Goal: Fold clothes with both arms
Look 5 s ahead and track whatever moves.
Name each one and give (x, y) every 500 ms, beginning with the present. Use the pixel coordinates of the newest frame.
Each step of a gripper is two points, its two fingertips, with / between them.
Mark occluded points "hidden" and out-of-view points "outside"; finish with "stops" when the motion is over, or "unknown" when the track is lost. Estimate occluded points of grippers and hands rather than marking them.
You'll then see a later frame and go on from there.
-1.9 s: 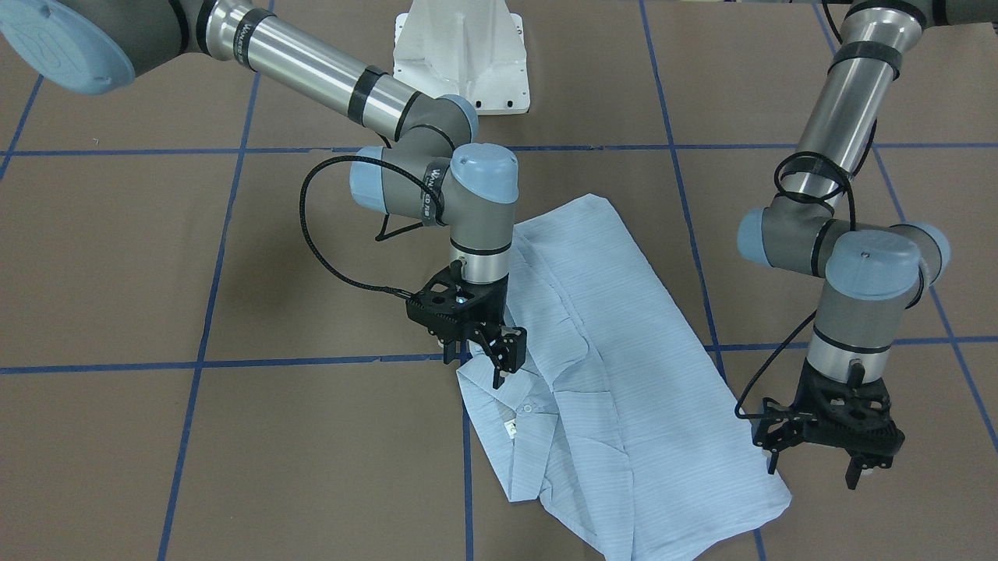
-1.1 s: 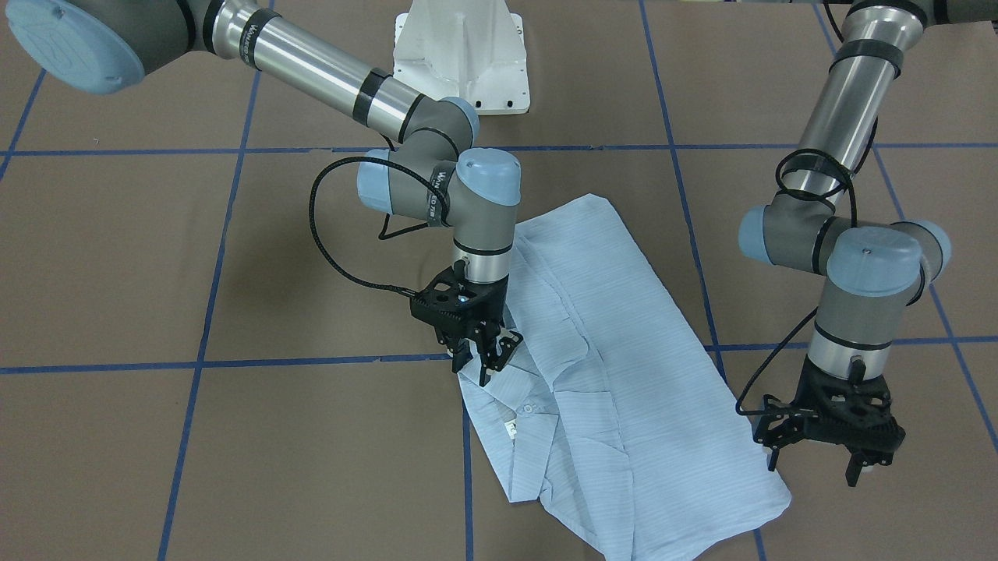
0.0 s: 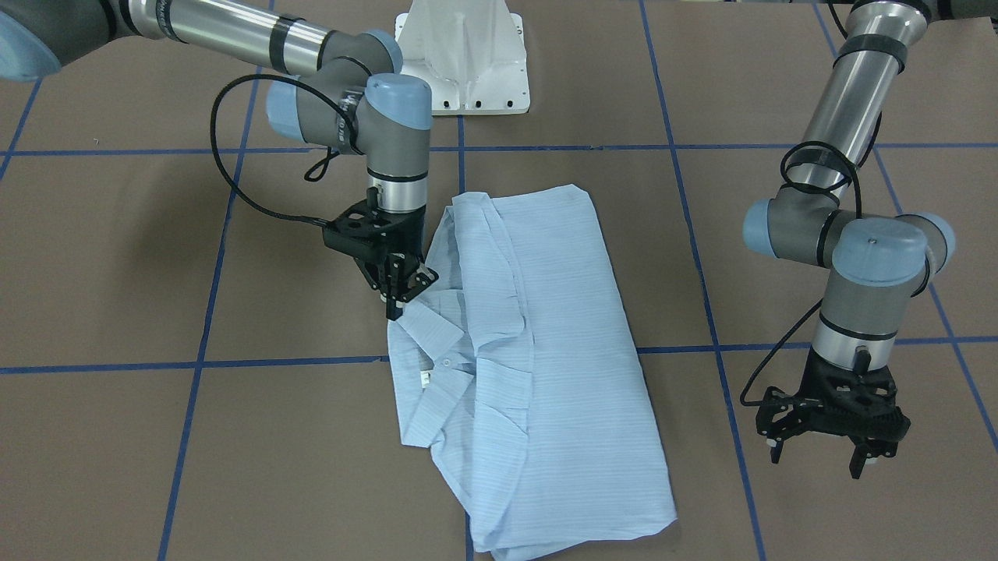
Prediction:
light blue shirt: (533, 374) (513, 368) (493, 363) (473, 357) stops
robot's left gripper: (851, 475)/(777, 460) (850, 473)/(776, 457) (847, 471)/(773, 456) (840, 469)/(768, 452) (838, 468)/(766, 451) (837, 468)/(765, 451) stops
robot's right gripper: (396, 319)/(395, 319) (348, 286)/(347, 285) (342, 294)/(324, 289) (376, 299)/(316, 291) (471, 331)/(411, 321) (501, 306)/(446, 295) (490, 301)/(438, 290) (475, 307)/(423, 296) (460, 309)/(409, 299) (421, 303)/(368, 293) (316, 284)/(256, 276)

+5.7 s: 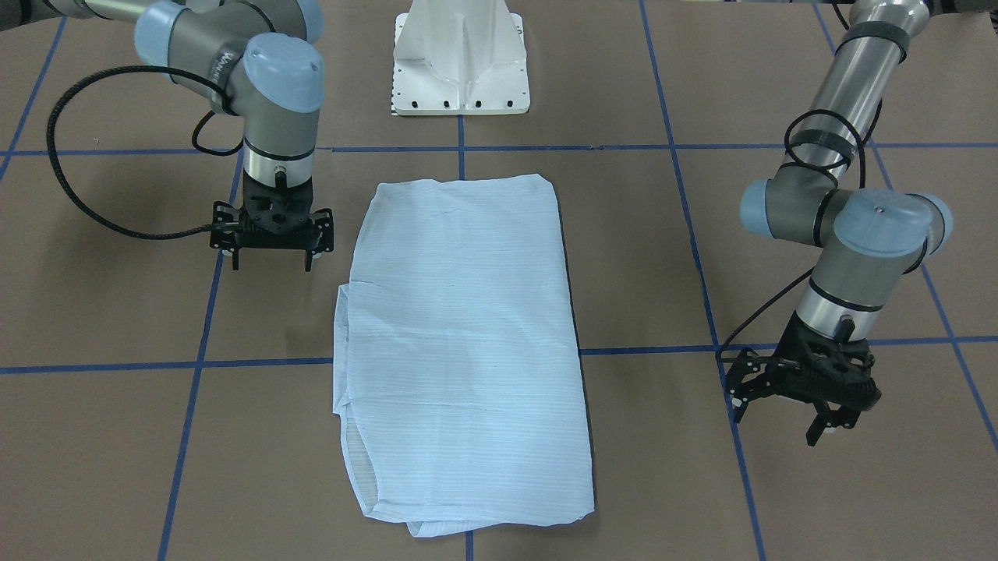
robot's left gripper: (806, 441)/(738, 419) (734, 345)/(676, 321) (636, 241)/(587, 220) (587, 212)/(542, 200) (574, 206)/(530, 194) (552, 201)/(528, 195) (544, 199)/(534, 196) (538, 197)/(538, 197) stops
robot's right gripper: (305, 267)/(240, 266) (323, 238)/(260, 240) (317, 231)/(266, 231) (322, 231)/(272, 230) (325, 229)/(275, 229) (326, 229)/(276, 229) (327, 228)/(277, 228) (337, 226)/(290, 223) (398, 204)/(363, 188) (421, 200)/(398, 183) (422, 201)/(400, 184)

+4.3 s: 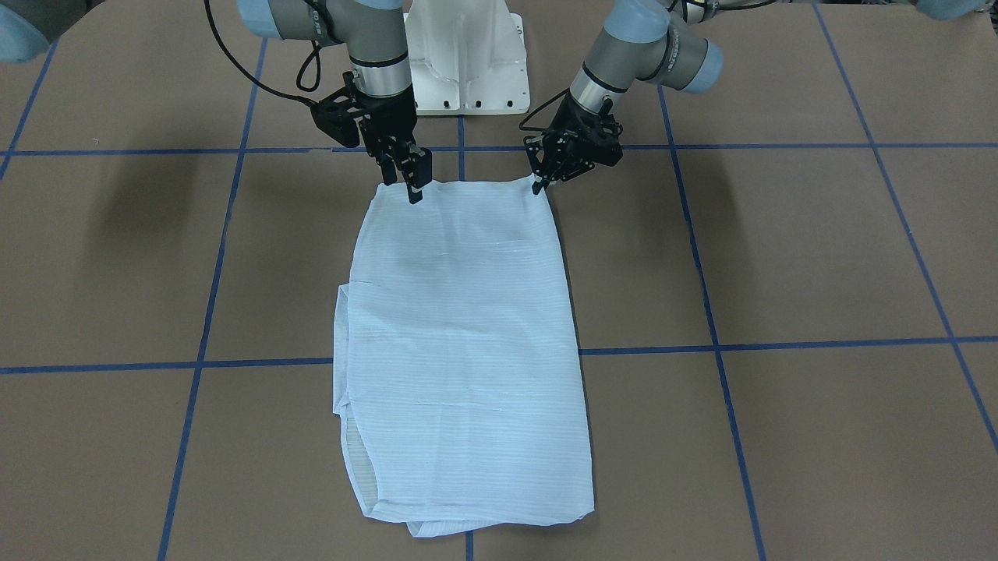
light blue shirt: (463, 357) (463, 357) (463, 357) (463, 357) (464, 352) (464, 348) (465, 343) (465, 285) (469, 269) (477, 297) (485, 324)
robot's left gripper: (536, 194)/(535, 194) (535, 193)/(534, 193) (535, 193)/(534, 193) (535, 193)/(534, 192) (535, 192)/(535, 192) (534, 192)/(534, 192) (524, 164)/(524, 164) (522, 86)/(521, 86) (540, 154)/(540, 154) (599, 262)/(598, 262) (615, 327)/(614, 326)
robot's right gripper: (416, 201)/(391, 184) (422, 201)/(400, 184) (421, 203)/(399, 185) (426, 203)/(405, 185) (434, 206)/(417, 191) (425, 203)/(424, 202) (419, 193)/(418, 193) (392, 121)/(391, 121) (410, 151)/(409, 150) (439, 274)/(438, 274) (459, 349)/(458, 349)

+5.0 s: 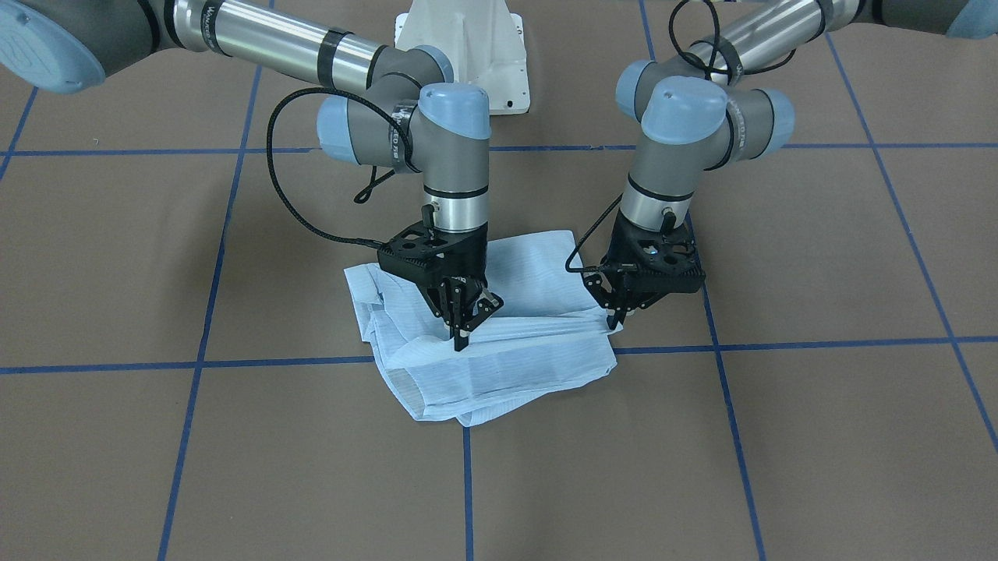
robot's left gripper: (615, 325)/(614, 325) (611, 352)/(610, 352) (613, 356)/(612, 356) (635, 355)/(584, 350) (641, 361)/(584, 357) (659, 390)/(601, 389) (724, 428)/(659, 428) (822, 432)/(747, 414) outside/(937, 364) outside outside
robot's right gripper: (459, 348)/(458, 348) (458, 362)/(457, 362) (467, 376)/(461, 374) (483, 389)/(436, 372) (478, 390)/(423, 371) (468, 391)/(412, 373) (452, 387)/(396, 370) (353, 354)/(288, 344) (130, 328)/(52, 331) outside outside

